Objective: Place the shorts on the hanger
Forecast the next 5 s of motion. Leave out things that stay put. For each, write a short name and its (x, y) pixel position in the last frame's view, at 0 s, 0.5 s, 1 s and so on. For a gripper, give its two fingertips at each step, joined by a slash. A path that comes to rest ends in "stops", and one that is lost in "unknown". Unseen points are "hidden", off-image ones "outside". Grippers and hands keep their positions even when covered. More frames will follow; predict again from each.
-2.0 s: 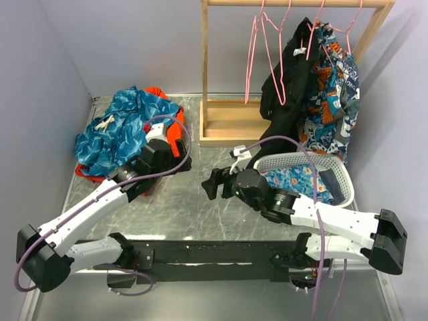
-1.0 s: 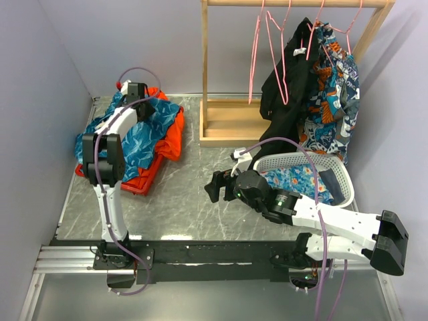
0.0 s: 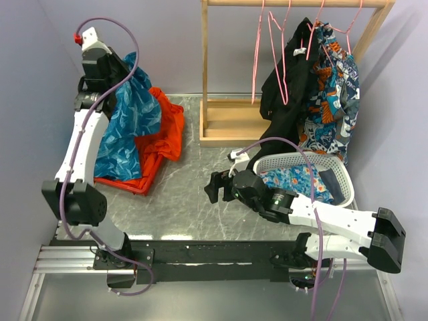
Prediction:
blue patterned shorts: (123, 124) (140, 124) (156, 174) (168, 180) (171, 182) (171, 182) (171, 182) (176, 184) (182, 180) (183, 194) (185, 191)
robot's left gripper: (127, 65)/(127, 65) (162, 84)/(162, 84) (201, 199)/(204, 200) (166, 190)/(188, 182) (145, 168)/(162, 156) (144, 166)/(160, 154) (139, 167)/(155, 153) (134, 155)/(147, 141) (141, 127)/(150, 118) (176, 175)/(188, 173) (189, 176)/(203, 179)
robot's right gripper: (206, 188)/(225, 181) (211, 181)/(232, 176) (226, 182)/(247, 179) (205, 174)/(225, 174) (193, 149)/(210, 155) (192, 150)/(205, 156) (196, 162)/(196, 162) (196, 154)/(196, 154) (215, 132)/(215, 132) (234, 195)/(234, 195) (246, 214)/(246, 214)

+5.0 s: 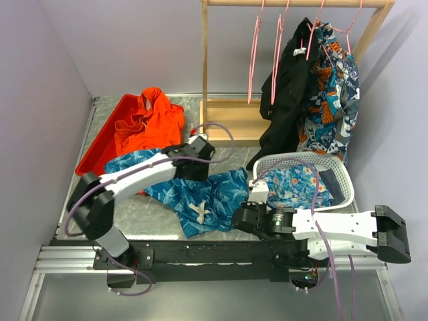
blue patterned shorts: (185, 191) (185, 191) (185, 191) (185, 191) (194, 164) (209, 166) (208, 182) (207, 187) stops
robot's left gripper: (188, 176)/(202, 178) (198, 180)/(213, 185) (197, 183)/(204, 185) (193, 177)/(193, 177) (197, 89)/(197, 89) (177, 106)/(177, 106) (175, 179)/(175, 179) (183, 178)/(183, 178) (184, 174)/(184, 174) stops
robot's right gripper: (246, 213)/(246, 213) (246, 216)/(246, 216) (248, 216)/(248, 216) (250, 215)/(250, 215) (261, 152)/(261, 152) (265, 126)/(265, 126) (247, 179)/(251, 180) (251, 114)/(269, 118) (260, 75)/(276, 80) (268, 78)/(281, 83) (271, 82)/(271, 82)

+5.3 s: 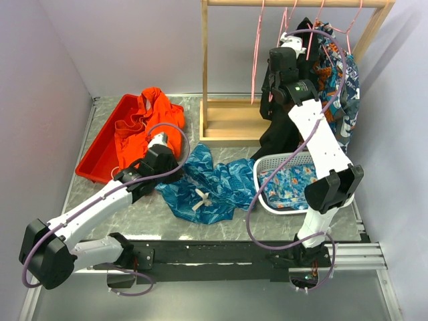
blue patterned shorts: (207, 187) (207, 187) (207, 186) (206, 186) (206, 185) (206, 184) (203, 182) (195, 180) (191, 179) (187, 178) (184, 177)
pink wire hanger: (280, 51) (288, 53) (291, 76) (280, 127) (249, 173) (225, 186) (209, 183) (190, 178) (176, 175) stops
robot's left gripper: (183, 172)/(183, 172) (183, 172)/(183, 172) (180, 170)/(180, 170) (176, 166)/(176, 166) (175, 164)/(175, 164) (179, 162)/(179, 162) (187, 169)/(187, 169) (158, 160)/(174, 156) (150, 161)/(166, 159) (165, 156)/(179, 159) (170, 152)/(170, 152)
robot's right gripper: (273, 80)/(273, 80) (282, 75)/(282, 75) (281, 104)/(281, 104) (276, 170)/(276, 170) (258, 213)/(258, 213) (243, 223)/(243, 223) (220, 212)/(220, 212) (199, 204)/(199, 204) (190, 201)/(190, 201) (187, 200)/(187, 200) (186, 200)/(186, 199)

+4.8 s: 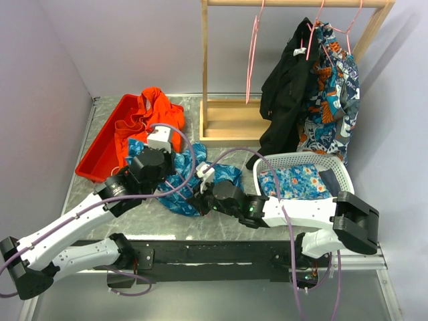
pink wire hanger: (175, 175) (173, 177) (171, 173) (172, 173) (171, 175) (169, 178) (169, 178) (170, 174) (171, 168) (170, 165) (169, 163)
robot's left gripper: (170, 152)/(174, 152) (165, 153)/(166, 153) (157, 154)/(158, 154) (157, 151)/(157, 151) (154, 154)/(154, 154) (153, 156)/(153, 156) (154, 155)/(155, 155) (154, 151)/(155, 151) (148, 144)/(149, 144) (147, 143)/(147, 143) (144, 141)/(145, 141)
robot's right gripper: (186, 200)/(186, 200) (187, 194)/(199, 186) (191, 202)/(200, 198) (196, 201)/(209, 190) (203, 178)/(215, 175) (183, 195)/(196, 189) (193, 197)/(193, 197) (207, 185)/(207, 185) (221, 173)/(221, 173) (230, 168)/(230, 168) (231, 167)/(231, 167)

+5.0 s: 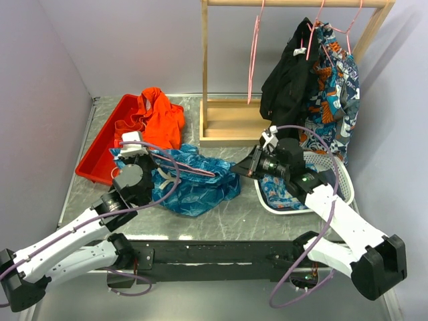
blue patterned shorts: (183, 179) (185, 176) (187, 174) (194, 174) (204, 165) (209, 177) (214, 189) (216, 191) (217, 191) (217, 192) (218, 196)
pink wire hanger: (169, 164) (165, 159) (162, 154) (167, 148) (160, 124) (169, 132) (177, 140) (182, 139) (187, 136) (192, 138) (200, 144)
robot's left gripper: (144, 142)/(145, 142) (153, 139)/(154, 139) (141, 137)/(142, 137) (166, 131)/(167, 131) (154, 98)/(155, 98) (188, 129)/(189, 129) (176, 125)/(176, 125) (178, 109)/(179, 109) (192, 111)/(193, 111) (193, 118)/(194, 119) (203, 127)/(203, 127)
robot's right gripper: (231, 169)/(231, 169) (223, 154)/(223, 154) (227, 157)/(227, 157) (219, 139)/(219, 139) (230, 122)/(230, 122) (239, 136)/(239, 136) (242, 145)/(242, 145) (237, 134)/(237, 134) (238, 145)/(246, 139) (236, 183)/(248, 170) (226, 186)/(234, 178)

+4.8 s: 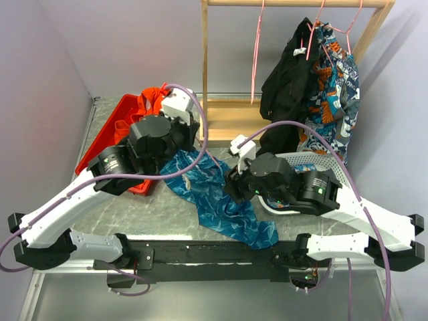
blue patterned shorts: (217, 195) (218, 199) (221, 200) (223, 201) (223, 201) (220, 198) (218, 194) (216, 193) (216, 193) (223, 195) (222, 185)
pink wire hanger: (195, 142) (209, 147) (220, 152) (232, 157) (234, 158) (225, 152) (215, 149) (213, 148) (214, 149) (233, 152) (242, 149)
robot's left gripper: (198, 124)/(199, 124) (206, 128)/(213, 131) (200, 116)/(223, 121) (221, 134)/(239, 138) (242, 141)/(252, 144) (236, 122)/(236, 122) (219, 116)/(219, 116) (216, 116)/(216, 116) (219, 118)/(219, 119) (215, 109)/(246, 118) (207, 92)/(236, 96)
robot's right gripper: (224, 187)/(235, 176) (229, 187)/(237, 181) (238, 190)/(246, 185) (241, 193)/(249, 188) (242, 193)/(250, 188) (240, 188)/(248, 183) (232, 182)/(250, 171) (226, 196)/(241, 181) (234, 197)/(234, 197) (246, 192)/(246, 192) (250, 194)/(250, 194)

